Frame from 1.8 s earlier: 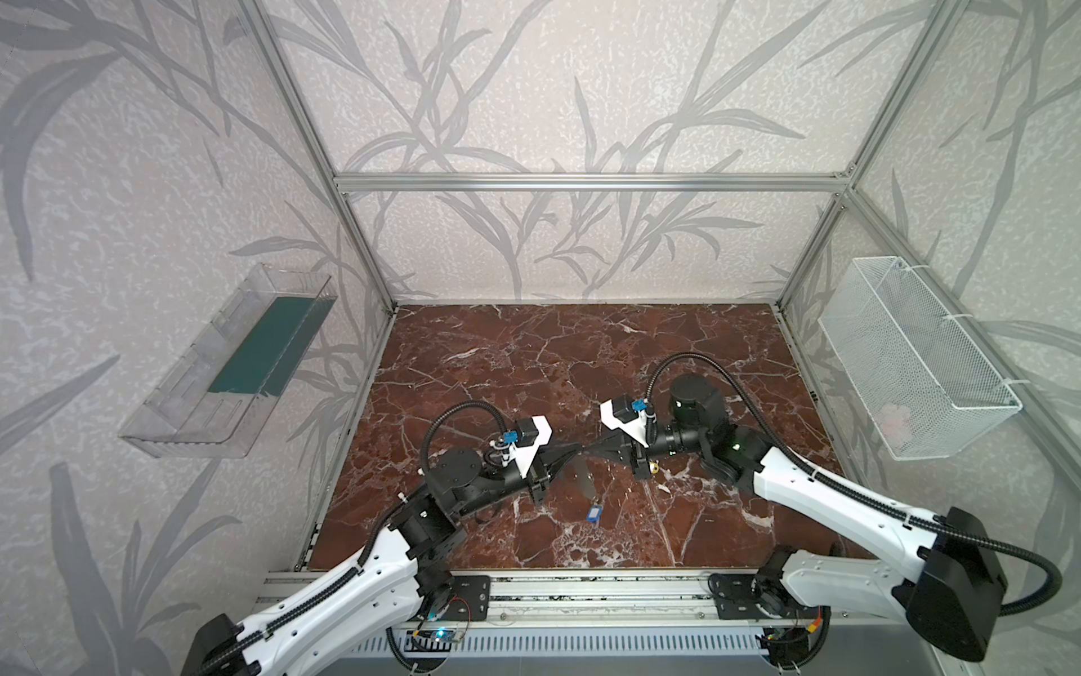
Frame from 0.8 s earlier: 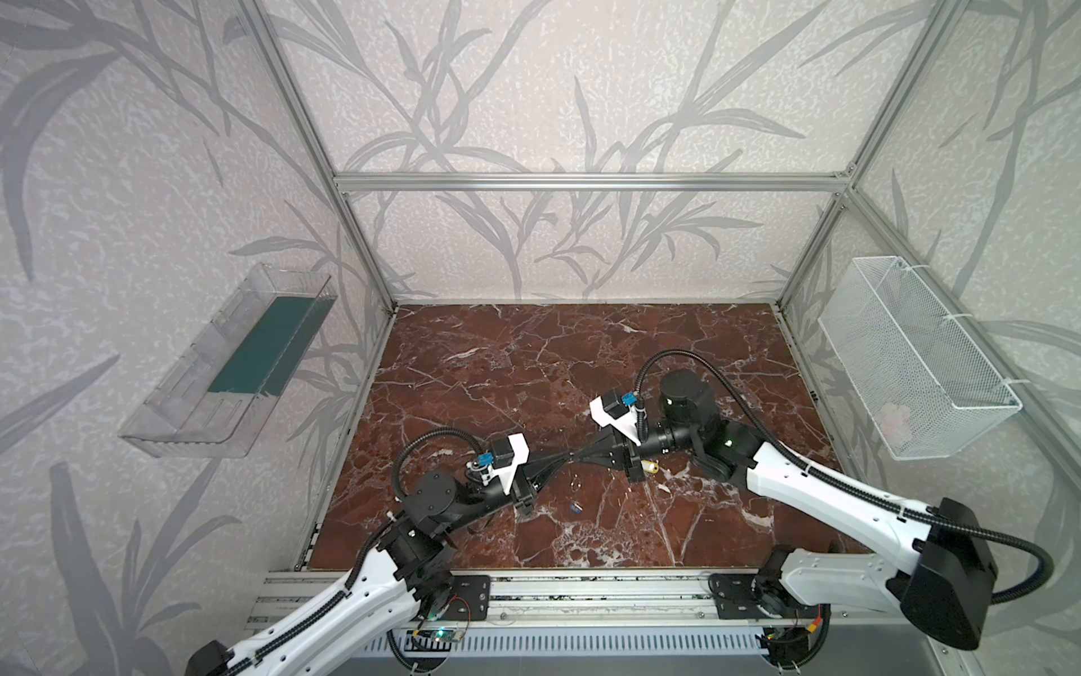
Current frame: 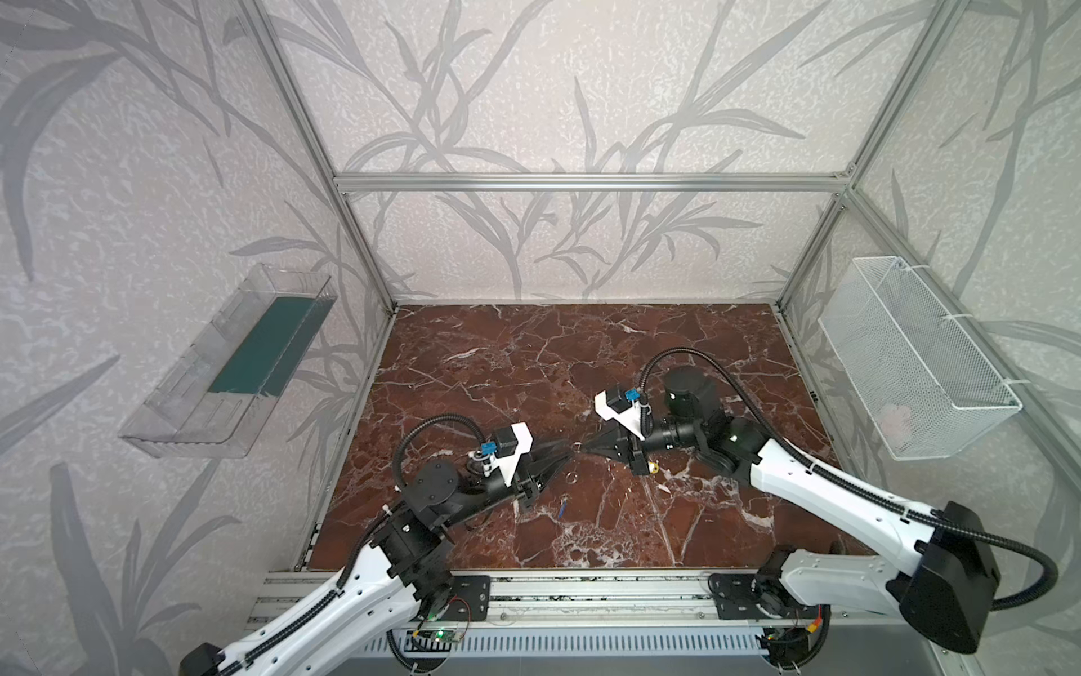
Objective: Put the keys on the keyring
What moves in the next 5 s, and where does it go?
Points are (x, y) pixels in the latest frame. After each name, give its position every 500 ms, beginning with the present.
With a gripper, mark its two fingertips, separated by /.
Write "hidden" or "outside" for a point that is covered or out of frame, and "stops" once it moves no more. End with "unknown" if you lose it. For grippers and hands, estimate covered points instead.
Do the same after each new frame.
metal keyring holder plate: (569, 475) (588, 480) (592, 482) (594, 482) (595, 480) (591, 474) (582, 466) (583, 466) (581, 461) (581, 454) (584, 448)
key with blue tag: (562, 509) (588, 521) (594, 525) (587, 519) (589, 519) (590, 516) (577, 504) (582, 508) (582, 502) (583, 491) (588, 487)
left gripper: (571, 444)/(571, 448) (584, 451)/(584, 455) (587, 453)/(587, 457) (591, 454)/(591, 457) (592, 453)/(592, 456) (587, 448)/(587, 452) (580, 444)/(580, 447) (580, 441)/(580, 444) (579, 435)/(580, 438) (579, 427)/(581, 431) (581, 421)/(583, 424)
right gripper: (579, 444)/(579, 448) (588, 450)/(588, 453) (590, 452)/(590, 455) (593, 452)/(593, 456) (594, 450)/(594, 454) (592, 442)/(592, 453) (588, 436)/(590, 453) (584, 438)/(588, 448) (582, 434)/(584, 439) (582, 427)/(582, 431) (584, 419)/(584, 426)

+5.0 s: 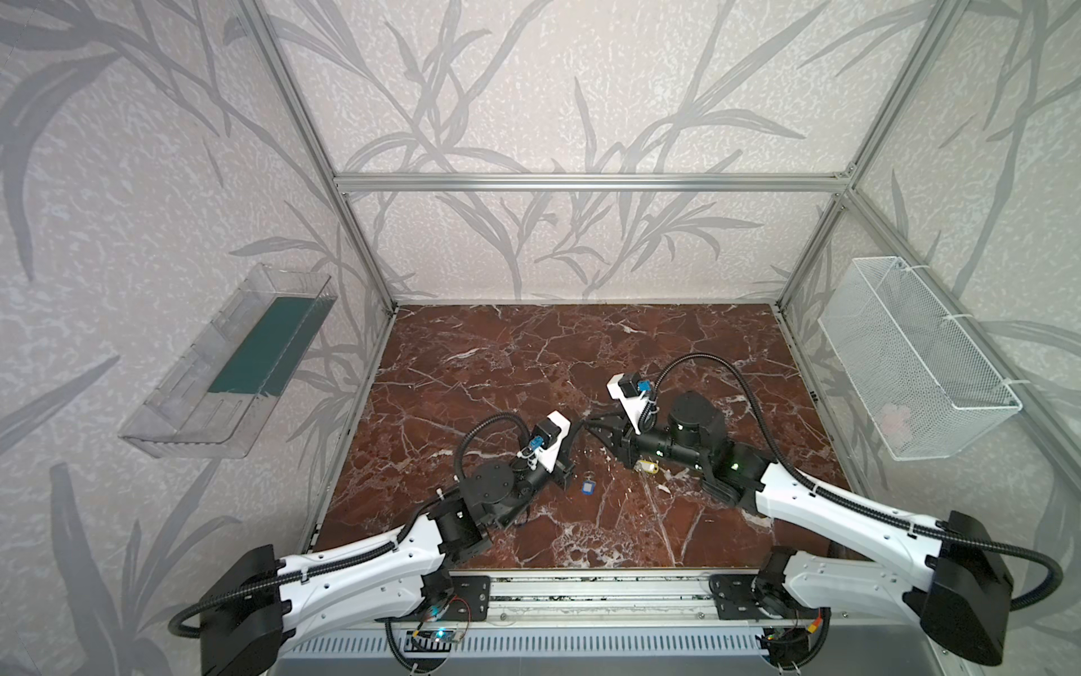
key with blue tag: (588, 487) (596, 472) (596, 469) (579, 474) (573, 464) (610, 472) (603, 466) (578, 477) (583, 469) stops
left gripper: (581, 421)/(583, 424) (582, 411)/(583, 415) (585, 398)/(587, 401) (583, 397)/(585, 400) (584, 399)/(586, 402) (584, 395)/(586, 399) stops
right gripper: (584, 419)/(584, 426) (595, 415)/(595, 424) (606, 411)/(607, 421) (615, 408)/(608, 422) (600, 411)/(595, 429) (593, 416)/(589, 434) (591, 424)/(591, 433) stops

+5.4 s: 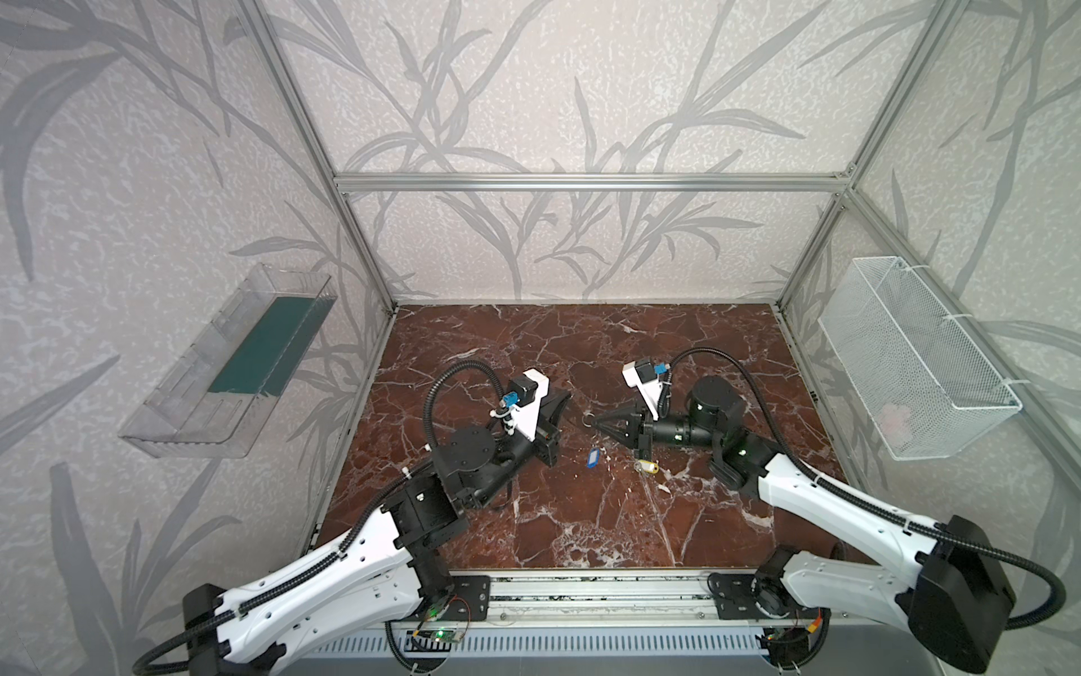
metal keyring holder plate: (584, 422) (583, 428) (589, 439) (596, 458) (595, 461) (600, 465) (603, 468) (605, 456) (596, 443) stops
left gripper: (568, 392)/(571, 395) (567, 398)/(575, 403) (568, 415)/(577, 421) (572, 441)/(580, 449) (582, 444)/(588, 454) (578, 443)/(584, 451) (586, 446)/(588, 450) (589, 443)/(591, 446) (582, 432)/(584, 435) (576, 423)/(578, 427) (574, 426)/(576, 429)
right gripper: (586, 419)/(586, 422) (590, 415)/(590, 420) (590, 418)/(590, 422) (589, 436)/(589, 440) (588, 439)/(588, 443) (588, 441)/(588, 444) (588, 443)/(588, 446) (589, 439)/(591, 444) (597, 428)/(601, 442) (609, 421)/(612, 439) (633, 432)/(632, 442)

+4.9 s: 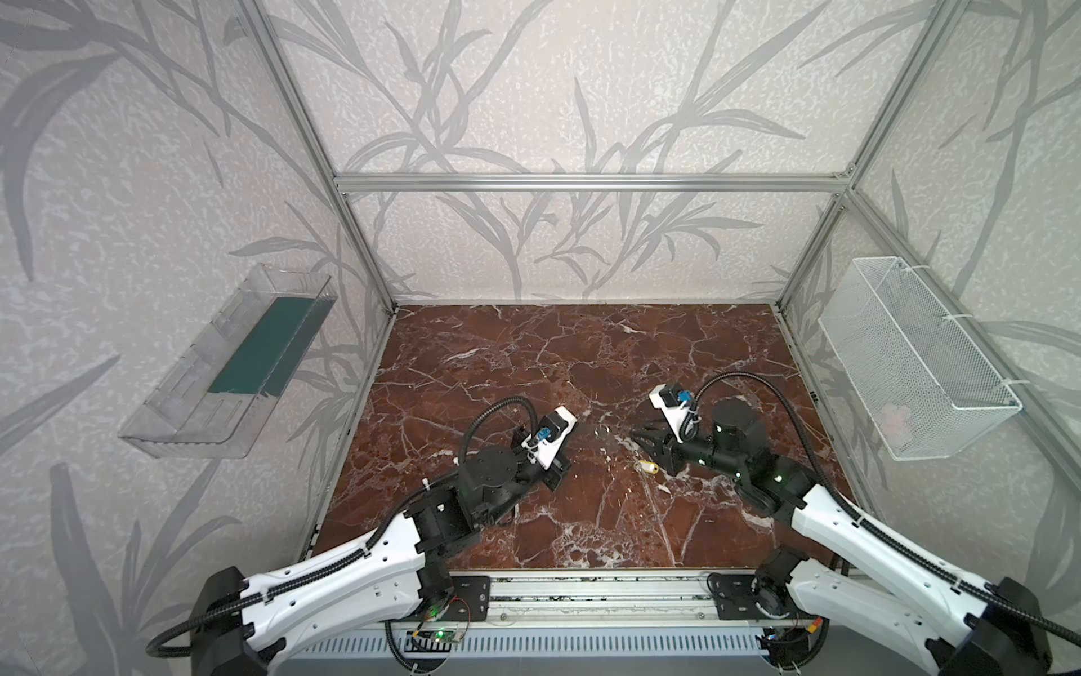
metal keyring holder plate: (591, 439) (584, 441) (584, 443) (584, 443) (584, 444) (584, 444) (584, 444) (584, 444) (590, 451) (602, 462) (609, 465)
key with blue tag: (605, 451) (605, 455) (605, 455) (605, 455) (605, 455) (605, 455) (605, 455) (605, 455) (606, 457) (614, 474) hidden
key with yellow tag: (649, 466) (649, 466) (648, 466) (644, 466) hidden hidden hidden hidden (644, 434) (626, 448) (616, 458)
left gripper: (576, 426)/(578, 429) (568, 426)/(569, 429) (568, 426)/(569, 429) (568, 426)/(569, 430) (568, 428)/(569, 431) (568, 428)/(569, 431) (568, 428)/(569, 431) (568, 428)/(570, 431) (575, 437)/(576, 440) (587, 449)/(588, 452) (594, 451)/(595, 455)
right gripper: (632, 428)/(630, 438) (640, 450)/(638, 460) (644, 462)/(641, 472) (644, 463)/(644, 473) (645, 463)/(646, 469) (638, 462)/(640, 468) (638, 463)/(640, 468) (638, 462)/(640, 467) (645, 437)/(646, 442) (628, 435)/(628, 439) (616, 445)/(616, 449)

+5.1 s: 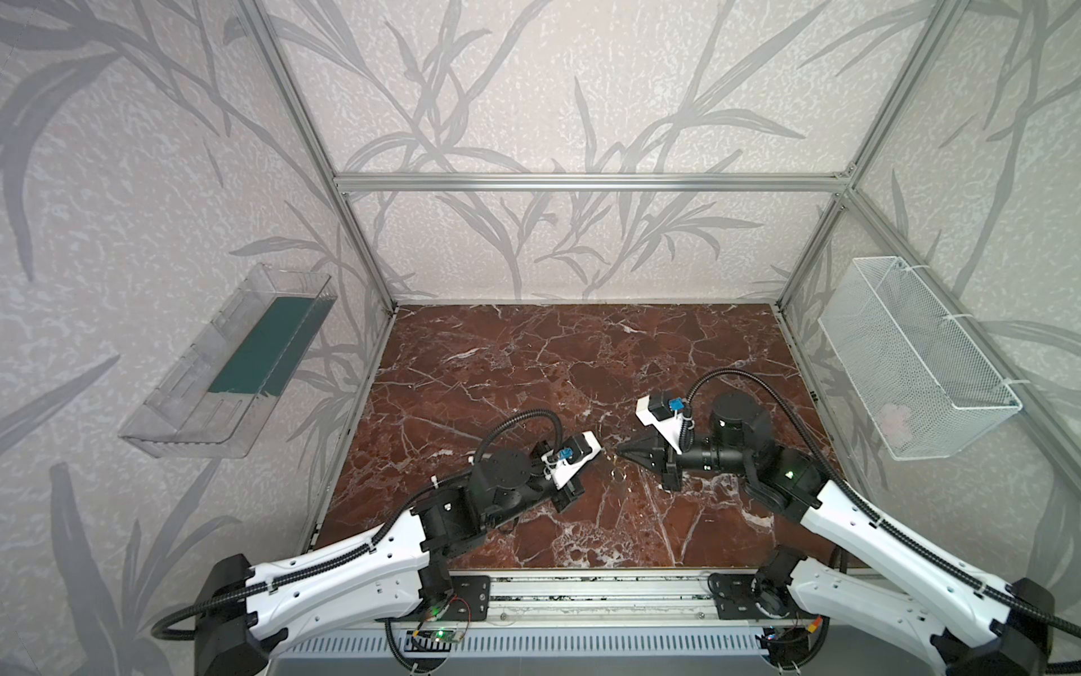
metal keyring holder plate: (610, 465) (611, 465) (613, 466) (614, 466) (615, 466) (616, 470) (615, 465) (613, 458) (608, 458) (597, 440) (599, 444)
key with blue tag: hidden hidden hidden hidden hidden hidden hidden hidden (588, 434) (575, 413) hidden
right gripper: (615, 448)/(615, 451) (613, 448)/(613, 451) (612, 444)/(612, 447) (612, 441)/(612, 445) (613, 439)/(613, 444) (619, 431)/(617, 442) (631, 427)/(626, 444) (628, 438)/(625, 456) (615, 463)/(615, 477) (609, 464)/(609, 479) (607, 454)/(608, 470)

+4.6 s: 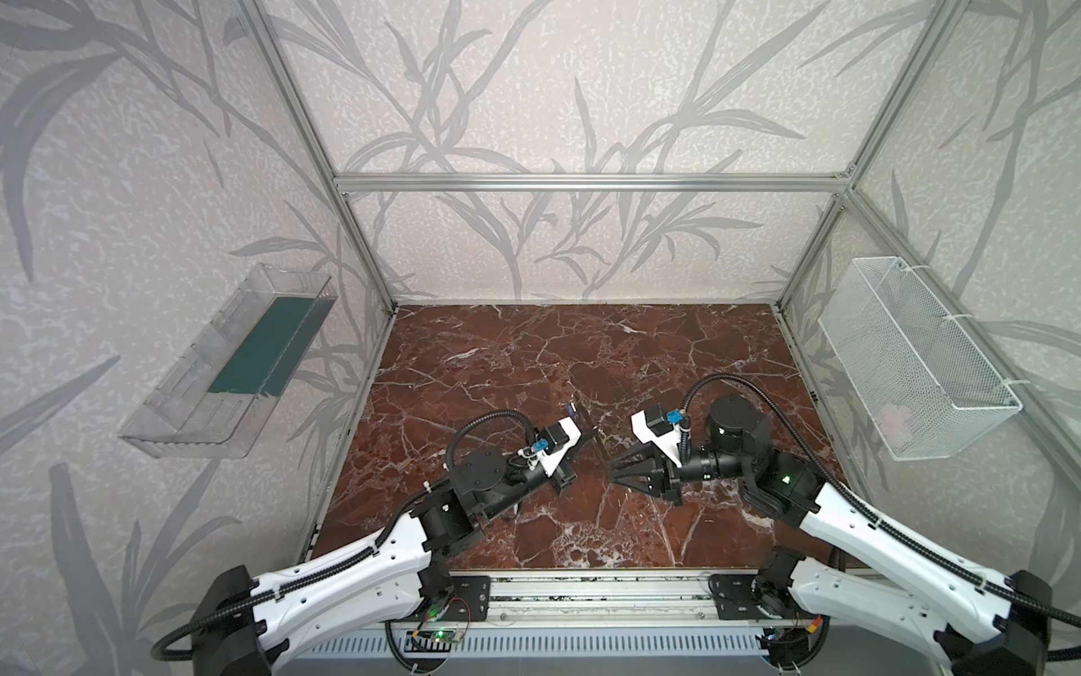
metal keyring holder plate: (595, 436) (600, 446) (601, 453) (603, 459) (600, 459) (597, 458) (596, 458) (595, 457) (593, 453) (600, 456) (601, 456)
key with blue tag: (573, 409) hidden hidden hidden (589, 441) (593, 441) (595, 441) hidden (589, 448) hidden hidden
key with yellow tag: (601, 443) (603, 453) (605, 460) stops
right gripper: (608, 465)/(608, 480) (606, 451)/(608, 468) (622, 429)/(618, 444) (610, 444)/(610, 455) (602, 448)/(603, 458) stops

